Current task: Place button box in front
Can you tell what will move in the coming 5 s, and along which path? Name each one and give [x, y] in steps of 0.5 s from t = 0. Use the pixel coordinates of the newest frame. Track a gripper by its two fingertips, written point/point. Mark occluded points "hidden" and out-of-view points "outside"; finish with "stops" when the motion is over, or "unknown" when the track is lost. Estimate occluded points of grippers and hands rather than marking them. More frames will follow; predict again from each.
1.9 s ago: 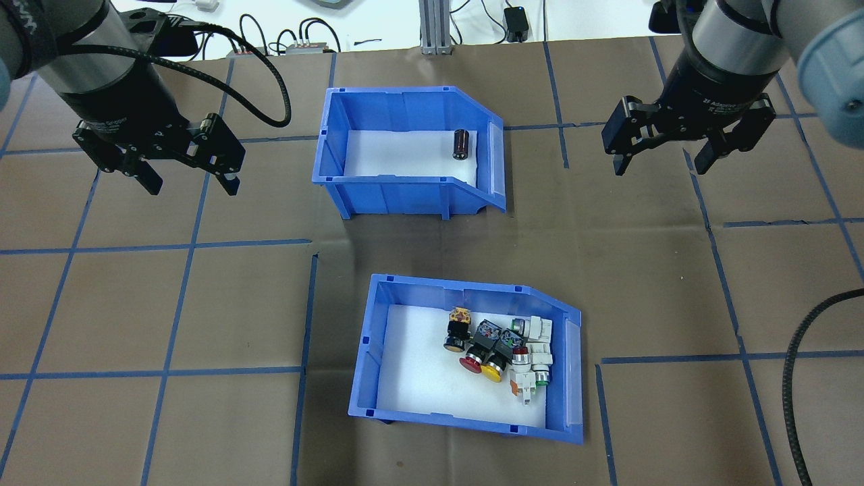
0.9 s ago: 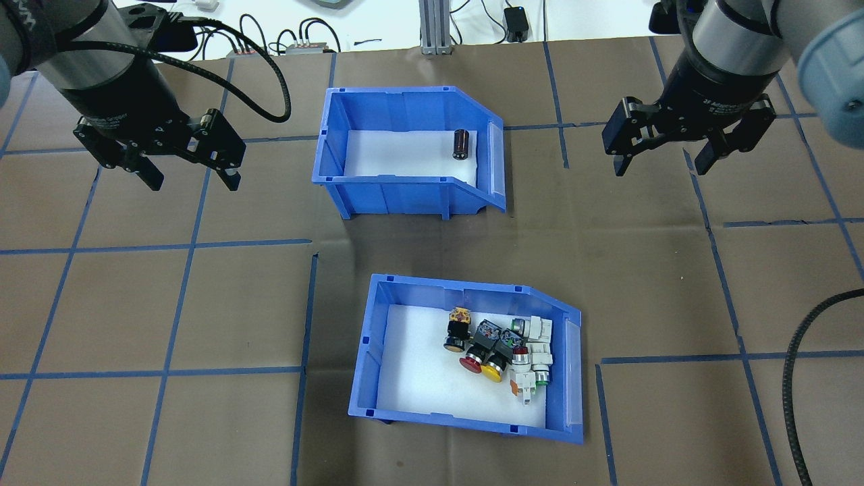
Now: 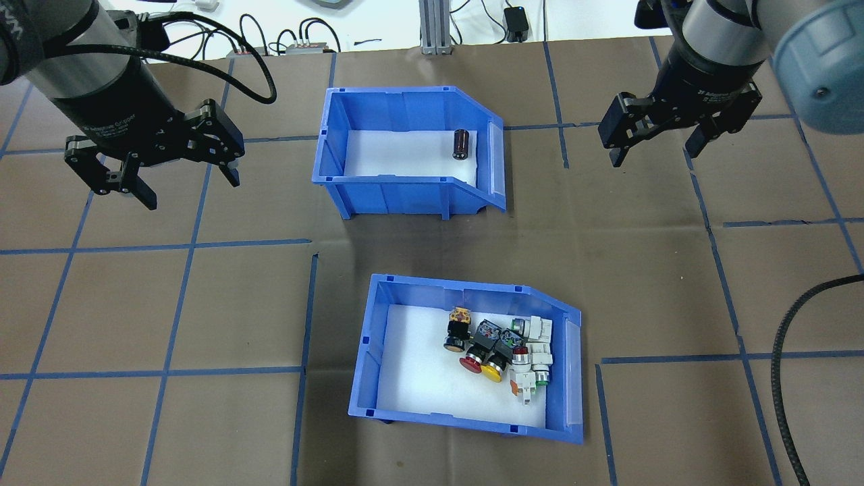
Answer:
blue bin with dark capacitors: [409, 151] [409, 151] [409, 151] [409, 151] [409, 151] [409, 151] [409, 151] [409, 151] [409, 151] [411, 136] [438, 118]
robot's left gripper: [158, 203]/[234, 183] [167, 273]/[240, 232] [186, 366]/[246, 305] [228, 436]/[268, 360] [273, 451]/[299, 375] [318, 454]/[333, 379] [364, 443]/[373, 372] [396, 432]/[403, 364] [405, 440]/[415, 374] [415, 445]/[425, 387] [430, 416]/[430, 416]
robot's right gripper: [617, 161]/[688, 153] [614, 138]/[675, 115] [572, 124]/[612, 85] [486, 120]/[508, 76] [422, 160]/[428, 115] [387, 196]/[390, 152] [384, 215]/[388, 173] [384, 208]/[386, 178] [392, 189]/[392, 185] [393, 168]/[393, 167] [419, 147]/[419, 147]

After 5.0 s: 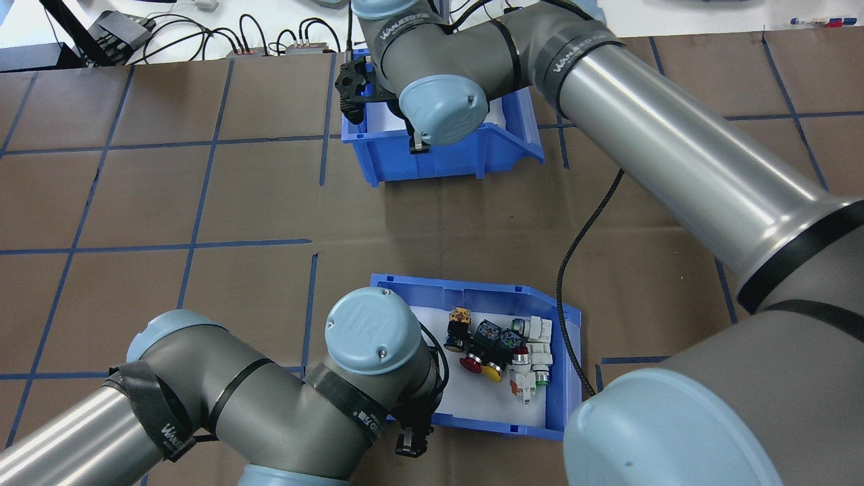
blue bin with push buttons: [467, 358] [486, 355] [435, 303] [385, 256] [373, 208] [390, 140] [417, 97] [439, 94] [443, 110] [435, 132] [435, 132]
blue bin with dark capacitors: [440, 116] [541, 86] [655, 90] [734, 129] [749, 166] [750, 175] [750, 181] [746, 201] [740, 226] [723, 253] [681, 263]
robot's left gripper: [430, 416]/[430, 416] [432, 404]/[432, 404] [386, 353]/[386, 353] [336, 310]/[336, 310] [325, 263]/[325, 263] [359, 171]/[359, 171] [404, 130]/[404, 130] [433, 125]/[433, 124] [433, 148]/[432, 108] [396, 151]/[404, 104] [306, 151]/[339, 106]
robot's right gripper: [424, 144]/[424, 144] [521, 112]/[521, 112] [648, 114]/[648, 113] [740, 164]/[740, 163] [786, 211]/[786, 209] [788, 218]/[787, 217] [786, 222]/[785, 221] [778, 243]/[777, 241] [766, 274]/[765, 273] [735, 309]/[735, 307] [682, 318]/[682, 317]

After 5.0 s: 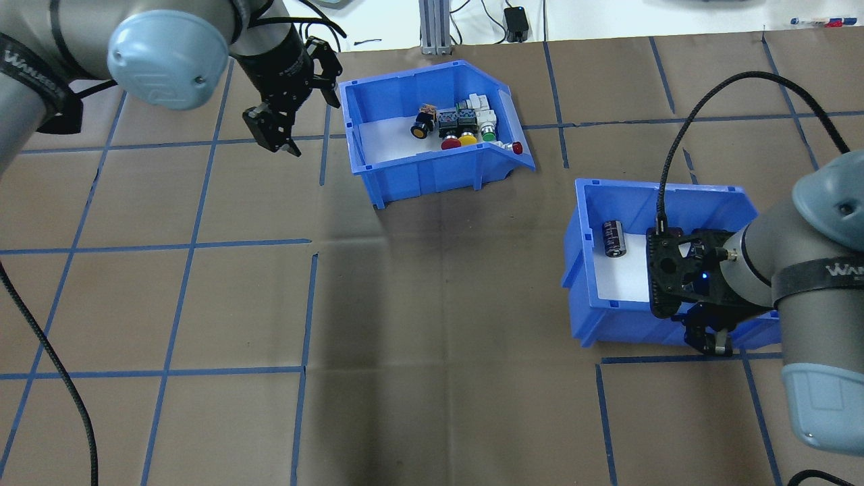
blue bin with dark capacitors: [678, 263] [610, 273] [547, 277] [502, 284] [489, 290] stops
robot's left gripper: [298, 152]/[334, 108] [217, 163]/[286, 137] [193, 193]/[271, 190] [194, 224]/[268, 234] [184, 223]/[257, 231] stops
robot's right gripper: [678, 319]/[678, 317] [602, 328]/[602, 326] [521, 334]/[521, 332] [487, 339]/[487, 337] [470, 375]/[470, 315] [470, 372]/[470, 312] [491, 346]/[495, 284] [554, 288]/[575, 227] [606, 210]/[660, 171] [601, 144]/[670, 134] [601, 136]/[672, 135]

